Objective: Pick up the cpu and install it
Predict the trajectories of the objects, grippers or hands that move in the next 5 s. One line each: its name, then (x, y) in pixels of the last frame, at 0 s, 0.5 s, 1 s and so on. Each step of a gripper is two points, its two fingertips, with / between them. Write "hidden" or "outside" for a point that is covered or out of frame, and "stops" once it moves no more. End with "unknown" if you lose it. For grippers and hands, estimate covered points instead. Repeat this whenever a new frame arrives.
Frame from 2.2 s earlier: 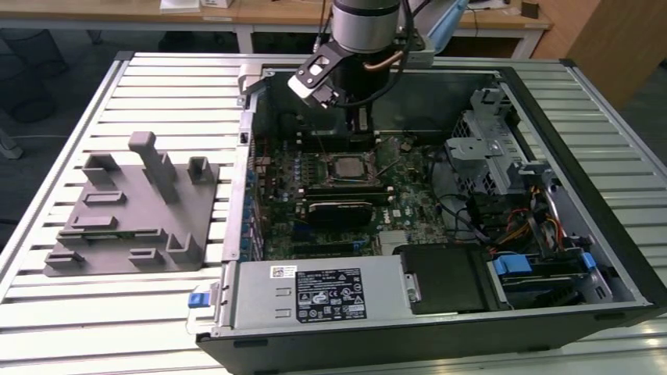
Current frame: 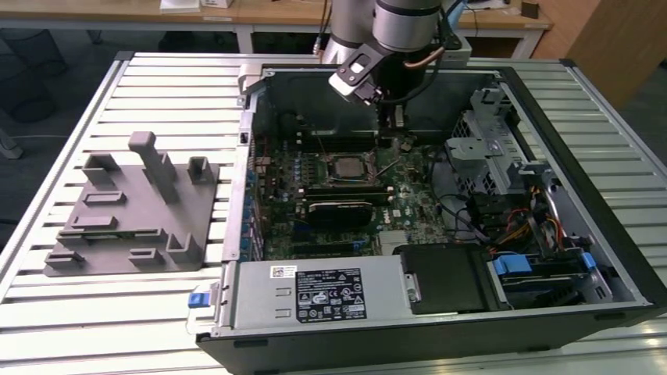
gripper: (383, 157)/(383, 157) (387, 156)/(387, 156) (390, 155)/(390, 155) (394, 155)/(394, 155) (398, 154)/(398, 154) (401, 154)/(401, 154) (404, 155)/(404, 154) stops

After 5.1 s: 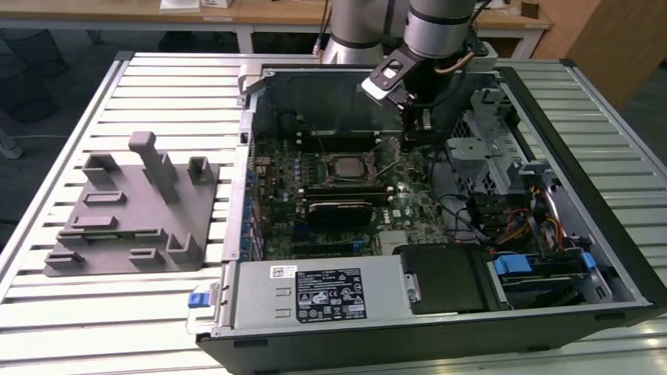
metal CPU socket locking lever: (388, 169) (382, 165) (376, 161) (370, 158) (366, 157) (363, 158) (359, 159) (357, 162) (354, 165) (352, 168) (351, 172)
gripper: (406, 157)/(406, 157) (402, 157)/(402, 157) (393, 158)/(393, 158) (381, 158)/(381, 158) (374, 159)/(374, 159) (370, 161)/(370, 160) (364, 163)/(363, 163) (354, 164)/(354, 164) (348, 165)/(348, 165) (346, 168)/(346, 168) (342, 171)/(342, 171)

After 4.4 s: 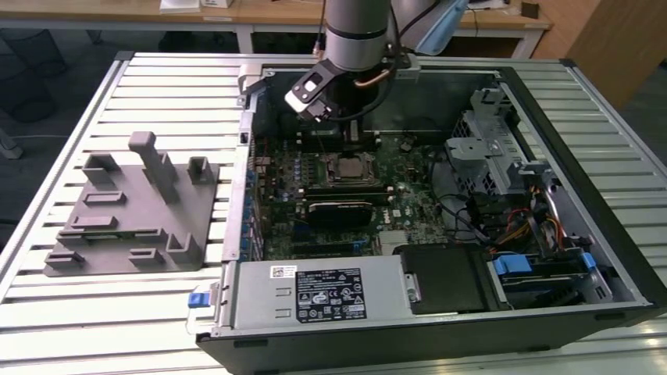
gripper: (347, 168)/(346, 167) (343, 170)/(343, 170) (339, 173)/(339, 173) (336, 175)/(336, 175) (336, 177)/(336, 177) (336, 178)/(336, 178) (336, 178)/(336, 177) (336, 174)/(336, 173) (338, 174)/(338, 173) (342, 174)/(342, 174) (347, 174)/(347, 174)

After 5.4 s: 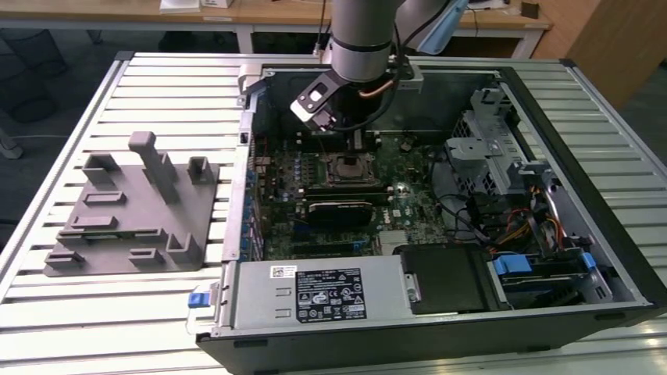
gripper: (349, 174)/(349, 174) (350, 174)/(350, 174) (351, 174)/(351, 173) (351, 173)/(351, 173) (351, 170)/(351, 169) (352, 161)/(352, 161) (354, 153)/(353, 153) stops

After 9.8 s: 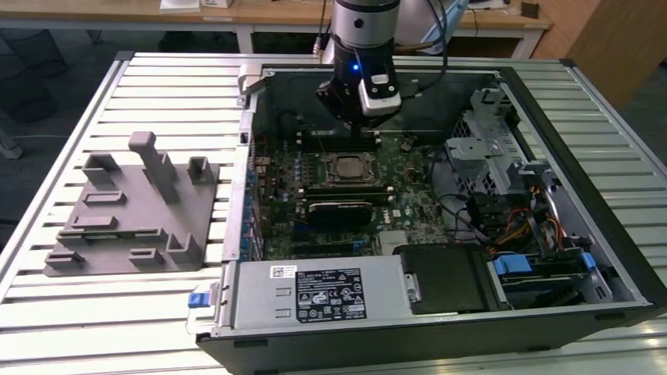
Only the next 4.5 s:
gripper: (355, 151)/(355, 151) (355, 151)/(354, 151) (354, 151)/(353, 151) (353, 151)/(353, 151) (353, 151)/(353, 151) (353, 152)/(352, 152) (345, 152)/(345, 152) (340, 152)/(340, 152) (337, 152)/(337, 152) (330, 153)/(329, 153)

